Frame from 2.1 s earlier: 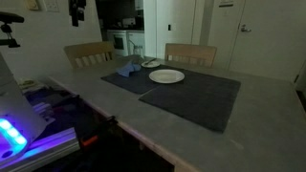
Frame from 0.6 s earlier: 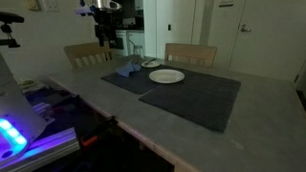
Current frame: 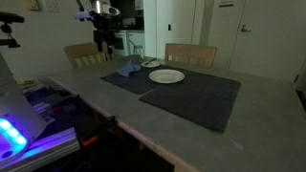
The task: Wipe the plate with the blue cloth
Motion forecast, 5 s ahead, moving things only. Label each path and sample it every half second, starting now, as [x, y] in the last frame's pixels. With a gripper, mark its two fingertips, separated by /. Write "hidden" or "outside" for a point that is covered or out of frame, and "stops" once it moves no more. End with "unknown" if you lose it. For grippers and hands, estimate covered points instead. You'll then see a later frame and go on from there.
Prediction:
gripper: [111, 53]/[101, 51] [123, 58]/[112, 56] [137, 61]/[125, 59] [140, 65]/[128, 63] [138, 69]/[126, 66] [138, 69]/[126, 66] [141, 66]/[129, 64] [137, 67]/[124, 65] [134, 69]/[123, 66] [132, 70]/[127, 69] [134, 67]/[132, 67]

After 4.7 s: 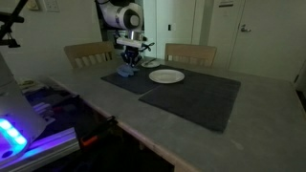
blue cloth: [127, 70] [134, 68] [146, 63] [161, 61] [170, 68] [166, 74] [164, 75] [162, 74] stops
gripper: [132, 69]/[129, 69] [137, 64]/[135, 64] [149, 59]/[147, 59] [164, 56]/[162, 56] [175, 61]/[173, 62] [170, 70]/[168, 70] [163, 74]/[161, 74] [164, 72]/[163, 72] [164, 72]/[163, 72] [163, 72]/[162, 72] [164, 75]/[162, 75]

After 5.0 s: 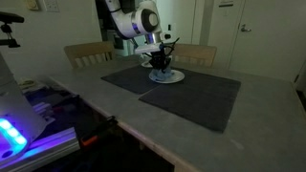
blue cloth: [161, 74] [171, 74] [173, 74] [172, 74] [168, 74] [164, 74] [170, 76] [179, 78] [176, 77] [169, 75] [162, 73]
dark gray placemat: [196, 97] [197, 97] [197, 97] [197, 97] [197, 97] [197, 97] [199, 99] [202, 100] [202, 100] [199, 98] [197, 96]
gripper: [164, 75]/[162, 75] [175, 75]/[173, 75] [176, 75]/[174, 75] [175, 75]/[173, 75] [170, 75]/[169, 74] [166, 75]/[164, 74] [173, 76]/[171, 76] [183, 78]/[181, 79] [179, 78]/[178, 78] [171, 76]/[169, 76] [166, 74]/[164, 74]

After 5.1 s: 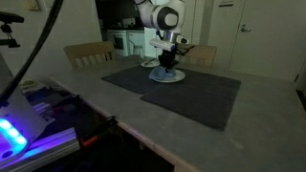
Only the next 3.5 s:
blue cloth: [162, 73] [169, 74] [175, 75] [167, 73] [165, 70] [152, 62] [138, 64] [129, 68]
gripper: [166, 74]/[165, 74] [173, 74]/[171, 74] [179, 75]/[177, 76] [170, 74]/[169, 73] [170, 68]/[168, 68] [157, 58]/[155, 57] [141, 60]/[139, 60] [131, 66]/[129, 66]

